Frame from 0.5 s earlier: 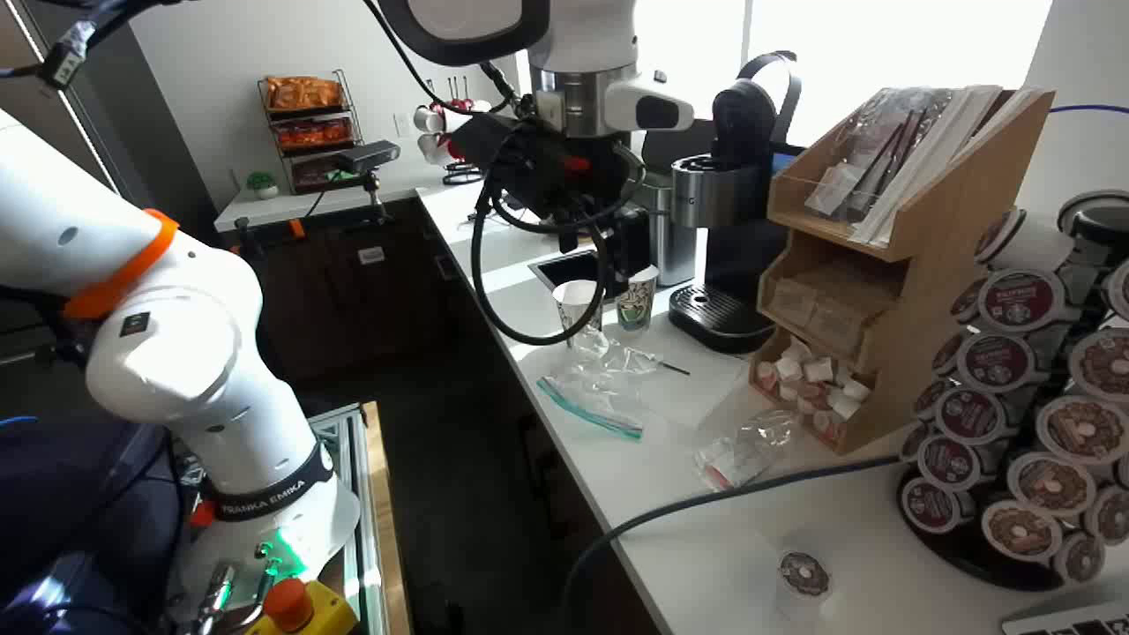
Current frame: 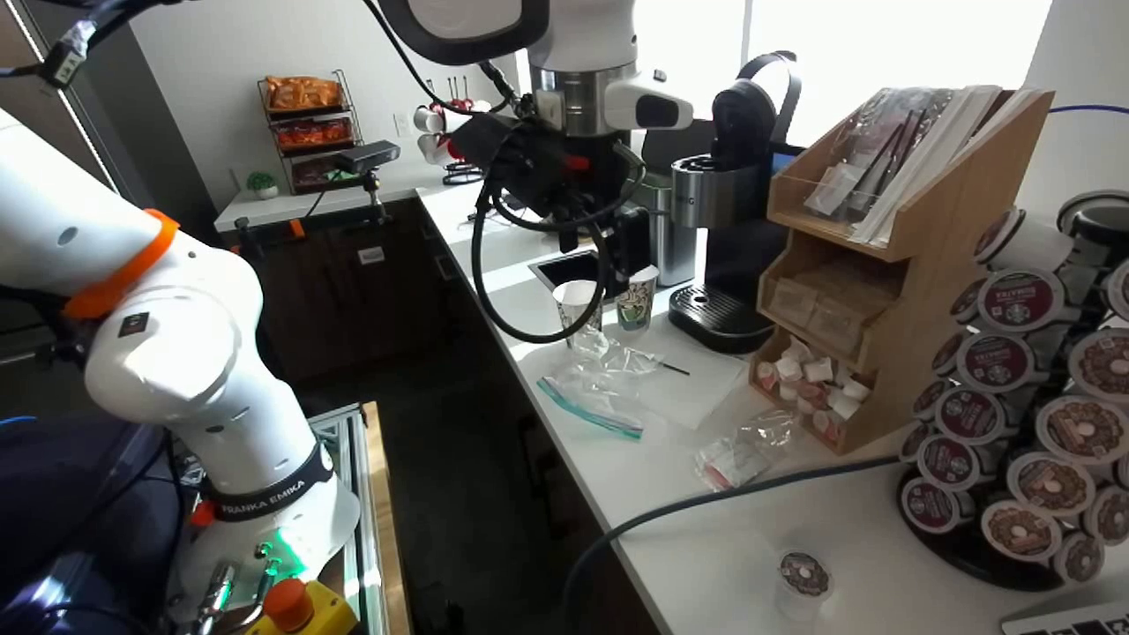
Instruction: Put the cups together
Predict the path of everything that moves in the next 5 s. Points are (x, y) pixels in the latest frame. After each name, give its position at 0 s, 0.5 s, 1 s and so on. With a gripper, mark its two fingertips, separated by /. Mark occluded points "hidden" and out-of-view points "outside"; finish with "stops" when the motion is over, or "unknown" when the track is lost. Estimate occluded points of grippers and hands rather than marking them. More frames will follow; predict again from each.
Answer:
gripper: (618, 294)/(571, 255) (644, 262)/(593, 243) (632, 267)/(584, 251) (615, 280)/(571, 261) (613, 289)/(571, 267) (608, 310)/(572, 287) (619, 309)/(582, 288) (613, 319)/(577, 298) (606, 328)/(581, 312) (595, 321)/(591, 318) (593, 301)/(592, 300)

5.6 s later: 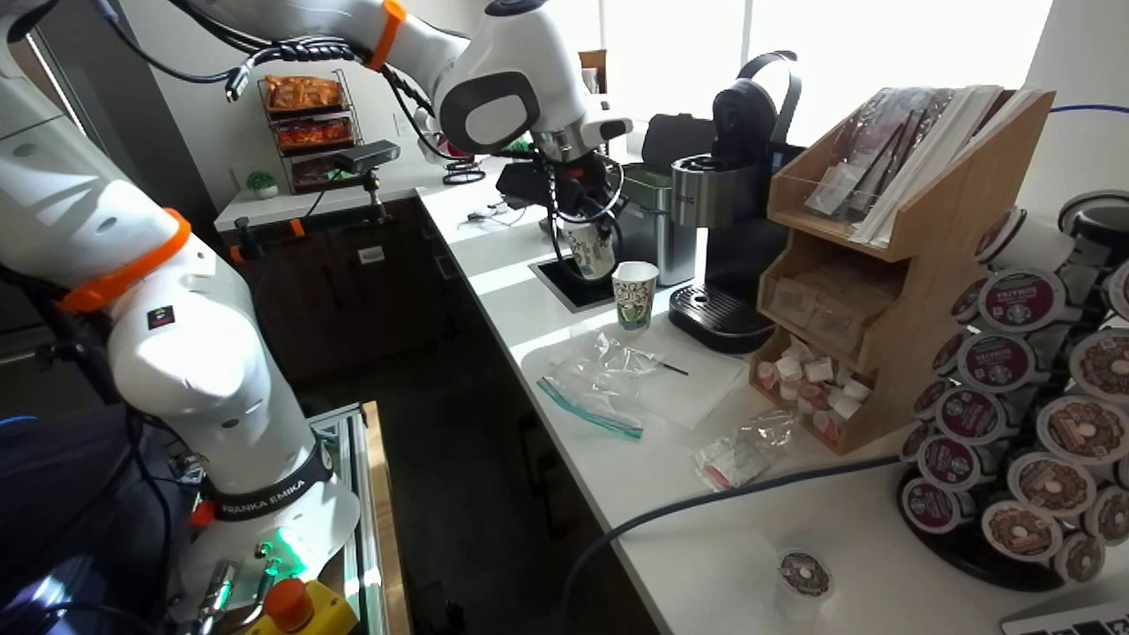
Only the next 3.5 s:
patterned paper cup: (587, 243) (601, 227) (616, 229) (630, 237) (634, 242) (625, 248) (624, 252) (631, 285)
gripper: (606, 238)/(605, 237) (621, 219)/(619, 219) (637, 227)/(636, 226) (647, 234)/(646, 233) (650, 243)/(649, 243) (643, 250)/(641, 249) (643, 255)/(642, 255) (657, 260)/(633, 251)

